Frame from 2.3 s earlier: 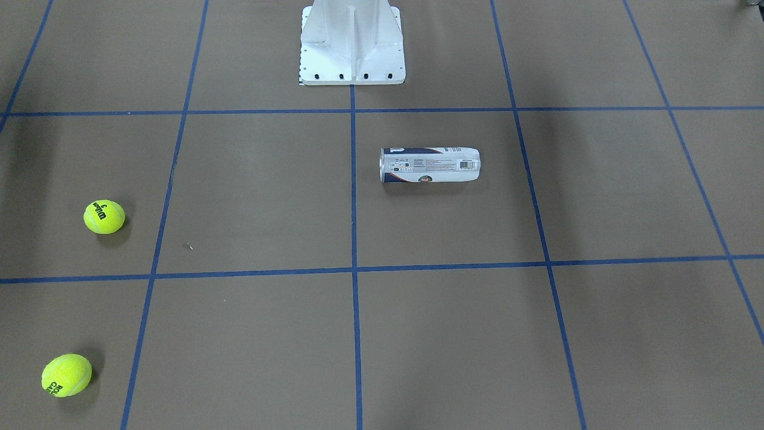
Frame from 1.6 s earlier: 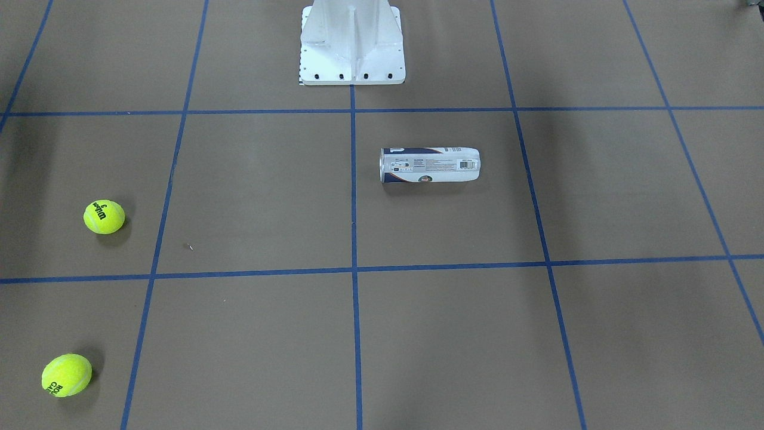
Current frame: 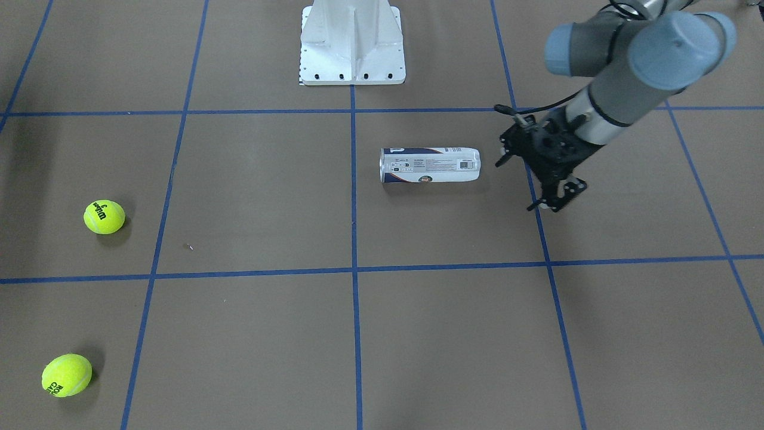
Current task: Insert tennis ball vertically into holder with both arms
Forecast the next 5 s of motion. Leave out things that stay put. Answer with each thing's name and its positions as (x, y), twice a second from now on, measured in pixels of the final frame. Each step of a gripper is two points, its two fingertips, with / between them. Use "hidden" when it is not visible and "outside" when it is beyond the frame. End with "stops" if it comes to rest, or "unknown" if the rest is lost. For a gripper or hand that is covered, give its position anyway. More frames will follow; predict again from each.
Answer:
robot's left gripper: (533, 205)/(503, 165) (427, 177)/(407, 136) (396, 172)/(386, 136) (388, 175)/(382, 140) (386, 180)/(381, 146) (384, 178)/(380, 144) (385, 176)/(381, 143) (382, 171)/(378, 137) (383, 173)/(380, 139) stops

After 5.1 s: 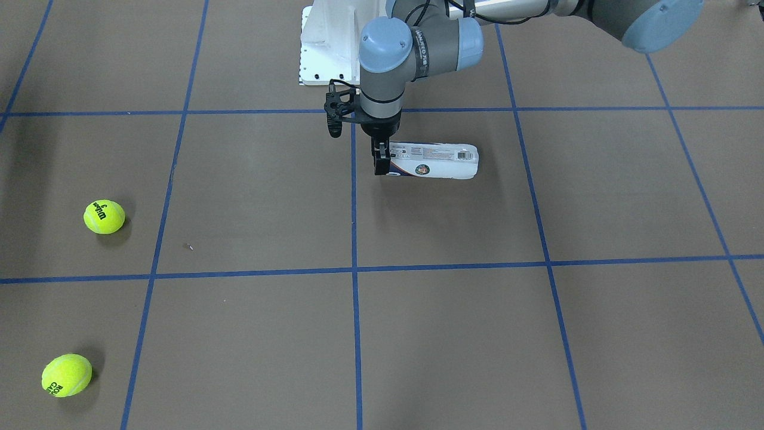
clear tennis ball can: (429, 160) (395, 160) (362, 161) (337, 166) (355, 195) (370, 213) (381, 222) stops
robot's left gripper: (380, 172)/(377, 144) (357, 167)/(349, 141) (316, 159)/(296, 133) (335, 160)/(300, 134) (371, 195)/(331, 172) (388, 211)/(347, 189) (403, 216)/(361, 195) (410, 219)/(370, 197) (404, 215)/(365, 194) stops

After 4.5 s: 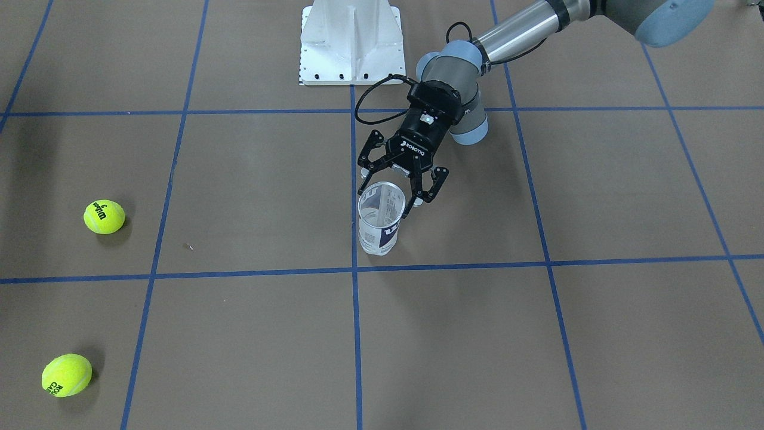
robot's left gripper: (401, 213)/(363, 193) (401, 213)/(363, 193) (402, 214)/(363, 194) (406, 214)/(361, 191) (408, 214)/(362, 189) (403, 208)/(356, 182) (399, 193)/(351, 163) (429, 163)/(382, 132) (462, 168)/(419, 138) (480, 184)/(443, 156) (474, 188)/(440, 160)
robot's right gripper: outside outside outside outside outside outside outside outside outside outside (63, 209)/(11, 218)

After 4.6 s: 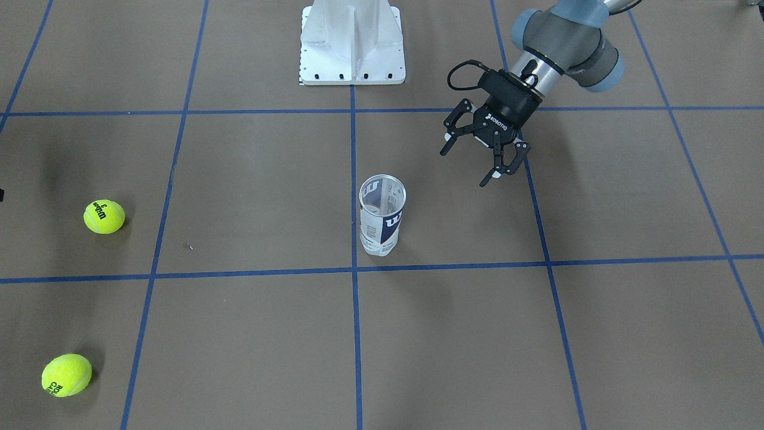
yellow tennis ball: (104, 216) (104, 216) (104, 216) (104, 216) (104, 216) (104, 216) (102, 220) (100, 227) (100, 233) (102, 240) (102, 244)
robot's left gripper: (480, 184)/(444, 156) (471, 191)/(436, 162) (466, 193)/(432, 164) (467, 193)/(432, 165) (468, 195)/(433, 167) (467, 195)/(432, 166) (467, 195)/(433, 167) (464, 197)/(430, 168) (446, 212)/(413, 184) (427, 216)/(394, 190) (404, 216)/(372, 190)
robot's right gripper: (4, 196)/outside (74, 212)/(23, 220) (102, 214)/(54, 222) (119, 209)/(74, 218) (122, 209)/(77, 218) (126, 211)/(82, 220) (128, 214)/(90, 221) (128, 216)/(95, 224) (124, 232)/(88, 242) (128, 238)/(91, 249) (129, 238)/(91, 249)

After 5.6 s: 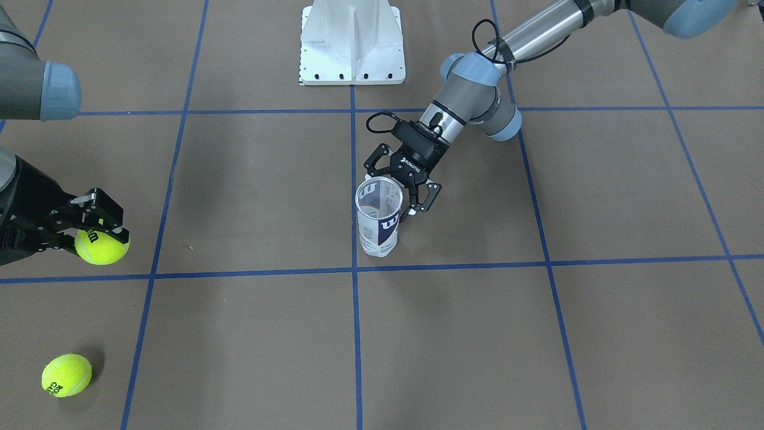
yellow tennis ball: (101, 244) (101, 244) (102, 244) (103, 244) (103, 244) (103, 244) (106, 243) (112, 243) (155, 232) (200, 221) (240, 209)
robot's left gripper: (398, 220)/(365, 194) (401, 222)/(368, 196) (404, 224)/(369, 199) (406, 227)/(370, 203) (399, 232)/(363, 208) (399, 238)/(362, 215) (403, 244)/(367, 221) (398, 245)/(362, 223) (392, 246)/(365, 229) (387, 247)/(368, 235) (390, 249)/(369, 236)
robot's right gripper: (128, 238)/(90, 250) (128, 238)/(90, 250) (129, 237)/(91, 250) (129, 237)/(91, 250) (128, 238)/(90, 250) (128, 238)/(90, 250) (131, 238)/(93, 251) (139, 238)/(100, 251) (161, 236)/(121, 249) (214, 225)/(174, 238) (279, 201)/(238, 216)

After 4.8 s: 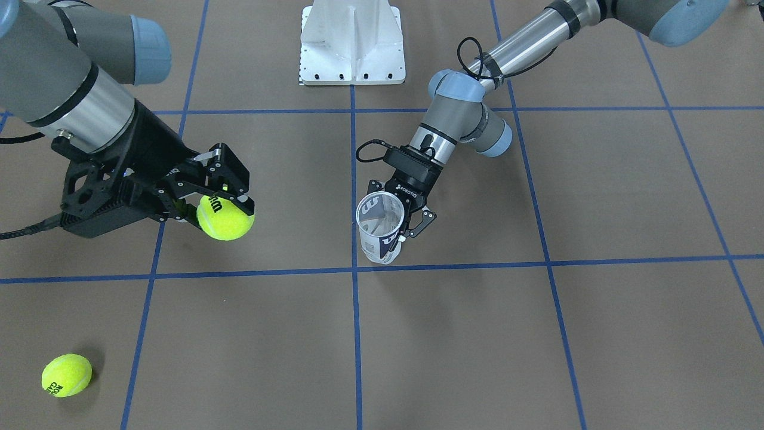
yellow tennis ball: (226, 215) (261, 202) (298, 192) (340, 191) (360, 201) (378, 212) (382, 217) (380, 219) (382, 224) (384, 229) (387, 232)
robot's left gripper: (389, 248)/(370, 237) (391, 249)/(368, 235) (393, 250)/(367, 235) (392, 250)/(367, 235) (393, 250)/(368, 235) (394, 251)/(368, 236) (394, 251)/(369, 236) (395, 252)/(370, 237) (397, 252)/(369, 235) (400, 252)/(367, 233) (404, 252)/(367, 230)
robot's right gripper: (255, 211)/(215, 225) (304, 193)/(263, 208) (337, 184)/(296, 200) (386, 195)/(346, 209) (408, 210)/(368, 223) (407, 210)/(368, 223) (401, 213)/(363, 225) (402, 213)/(360, 225) (407, 210)/(353, 226) stops

